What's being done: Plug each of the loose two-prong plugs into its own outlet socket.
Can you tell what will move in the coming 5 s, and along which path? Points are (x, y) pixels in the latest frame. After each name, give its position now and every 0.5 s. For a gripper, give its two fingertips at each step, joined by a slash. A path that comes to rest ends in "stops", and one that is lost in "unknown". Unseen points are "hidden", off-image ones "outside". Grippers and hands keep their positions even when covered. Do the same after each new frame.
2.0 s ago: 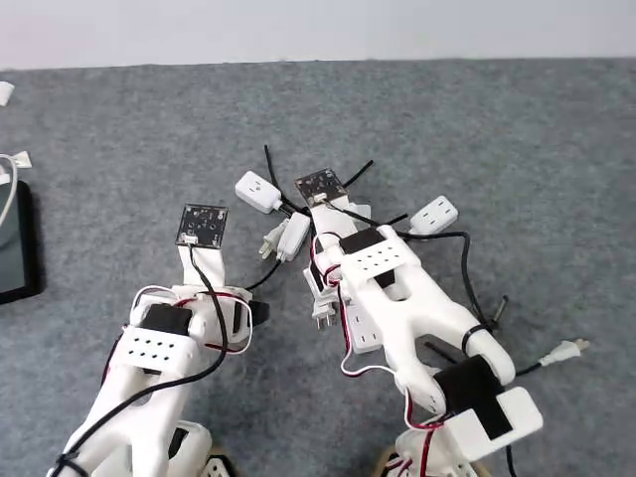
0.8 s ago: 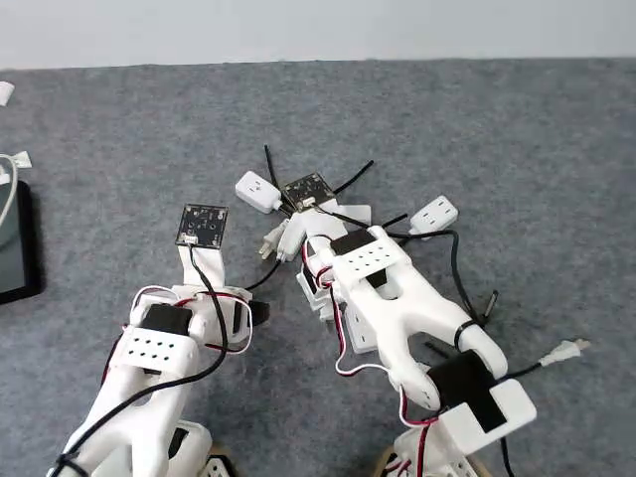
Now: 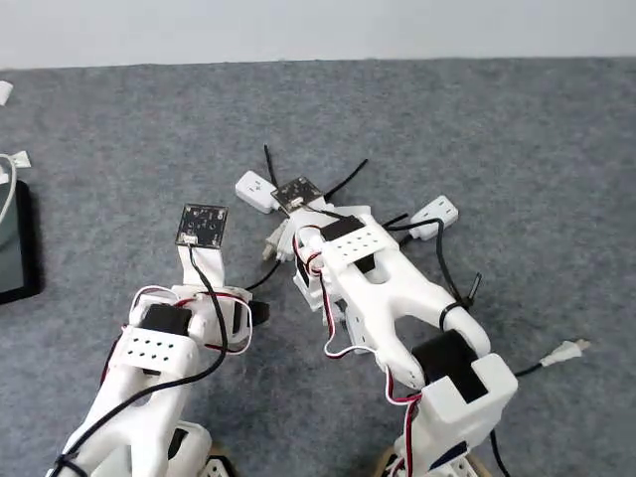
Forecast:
left gripper: (224, 309)/(267, 311) (224, 309)/(267, 311) (224, 309)/(267, 312) (222, 313)/(255, 317) (225, 322)/(243, 331) (237, 332)/(255, 347) (238, 332)/(260, 348) (227, 320)/(255, 330) (226, 313)/(254, 321) stops
right gripper: (315, 246)/(330, 238) (314, 252)/(327, 245) (308, 241)/(318, 236) (279, 196)/(285, 193) (253, 167)/(258, 165) (263, 189)/(268, 187) (297, 183)/(302, 181) (358, 160)/(363, 159) (388, 168)/(393, 168) (389, 173)/(394, 173) (375, 186)/(379, 186)

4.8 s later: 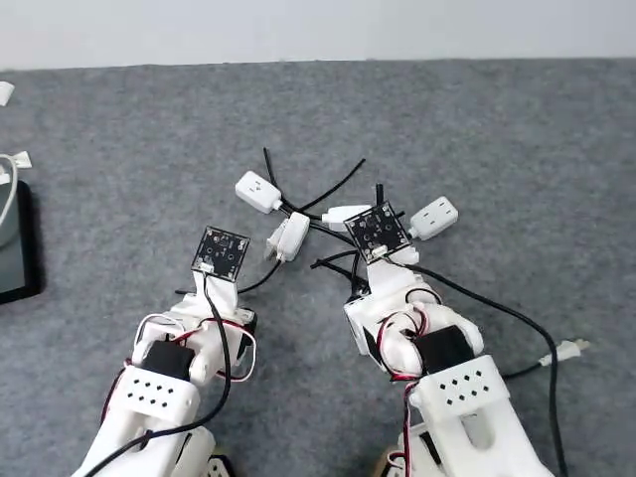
white outlet socket: (366, 330) (366, 330) (366, 330) (369, 327) (371, 330) (371, 330) (371, 330) (371, 330) (370, 333) (370, 335) (367, 344)
right gripper: (378, 185)/(382, 185) (372, 188)/(376, 187) (373, 209)/(379, 207) (399, 219)/(438, 210) (410, 241)/(420, 238) (407, 237)/(414, 236) (403, 214)/(409, 213) (402, 218)/(408, 217) (368, 185)/(372, 184) (362, 195)/(366, 193) (356, 270)/(367, 262)

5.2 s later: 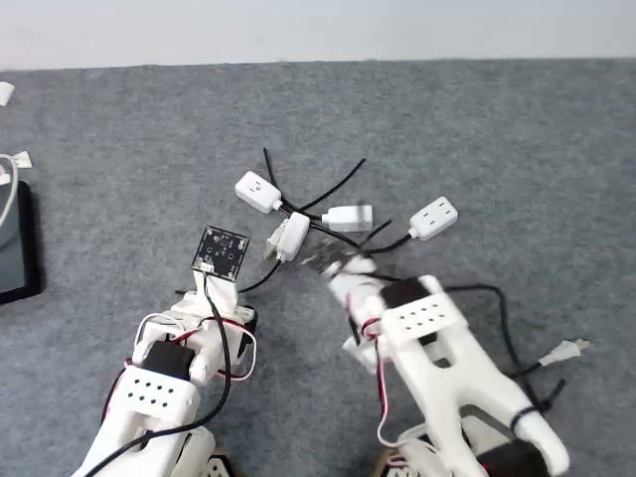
white outlet socket: (366, 349) (365, 355) (409, 304) hidden hidden hidden hidden hidden hidden hidden hidden
left gripper: (226, 310)/(255, 318) (226, 310)/(255, 318) (226, 310)/(255, 318) (226, 310)/(255, 318) (226, 310)/(255, 319) (242, 293)/(275, 307) (259, 275)/(295, 295) (361, 275)/(384, 300) (390, 251)/(412, 273) (406, 217)/(428, 239) (415, 208)/(435, 227)
right gripper: (353, 305)/(367, 294) (358, 360)/(374, 343) (411, 314)/(422, 294) outside outside outside outside outside outside outside outside

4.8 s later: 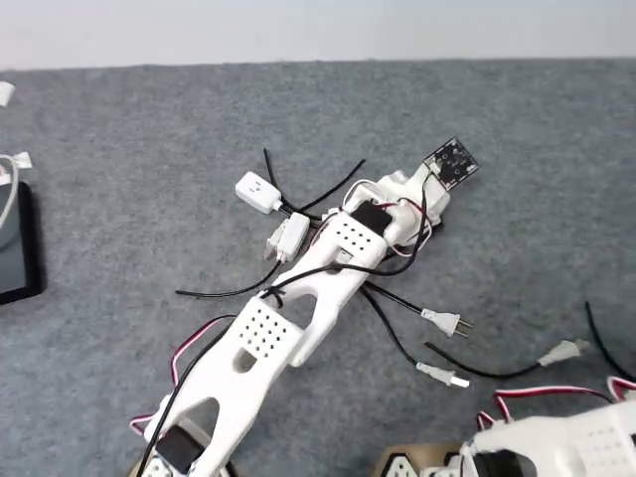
white outlet socket: (423, 214) (419, 219) (434, 203) (384, 125) (302, 198) (296, 181) (294, 174) stops
white outlet socket: (293, 236) (293, 236) (293, 236) hidden hidden (293, 236) (293, 236) (293, 236) (291, 242) (308, 255) (320, 278)
left gripper: (416, 204)/(440, 228) (412, 215)/(426, 227) (423, 197)/(441, 211) (374, 131)/(397, 149) (292, 210)/(319, 225) (258, 238)/(284, 252) (256, 249)/(288, 268) (272, 237)/(307, 260) (278, 236)/(304, 254) (299, 250)/(319, 263) (309, 270)/(329, 279)
right gripper: outside outside outside (608, 290)/(621, 297) (527, 301)/(538, 304) (503, 307)/(514, 309) (493, 312)/(504, 313) (491, 315)/(502, 316) stops

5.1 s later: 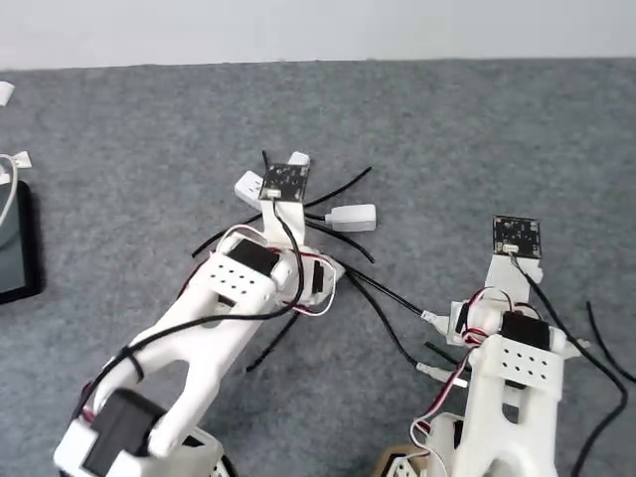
white outlet socket: (322, 283) (310, 288) (302, 279) (270, 267) (241, 286) (219, 310) (219, 310) hidden (186, 333) (186, 333) hidden
left gripper: (310, 274)/(330, 282) (299, 277)/(336, 291) (292, 267)/(331, 283) (261, 250)/(290, 260) (233, 259)/(258, 272) (205, 272)/(230, 290) (214, 252)/(242, 256) (234, 307)/(258, 307) (200, 313)/(223, 313) (198, 314)/(225, 316) (192, 324)/(230, 326)

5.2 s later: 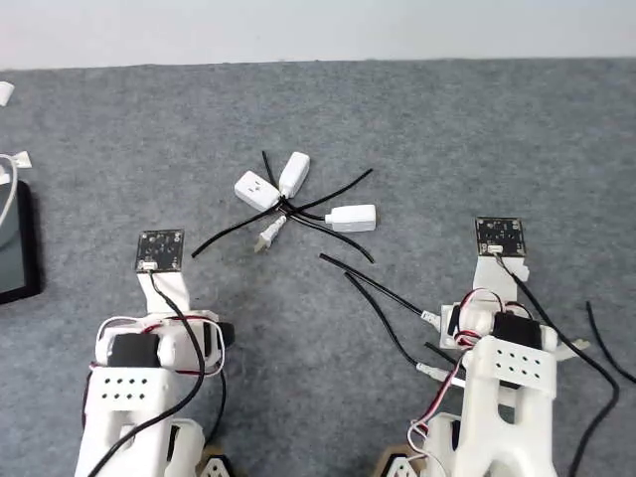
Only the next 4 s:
left gripper: (191, 333)/(234, 333) (183, 341)/(216, 335) (208, 321)/(238, 316) (233, 301)/(260, 297) (267, 271)/(294, 267) (295, 252)/(328, 246) (294, 264)/(348, 254) (270, 336)/(309, 346) (276, 351)/(301, 366)

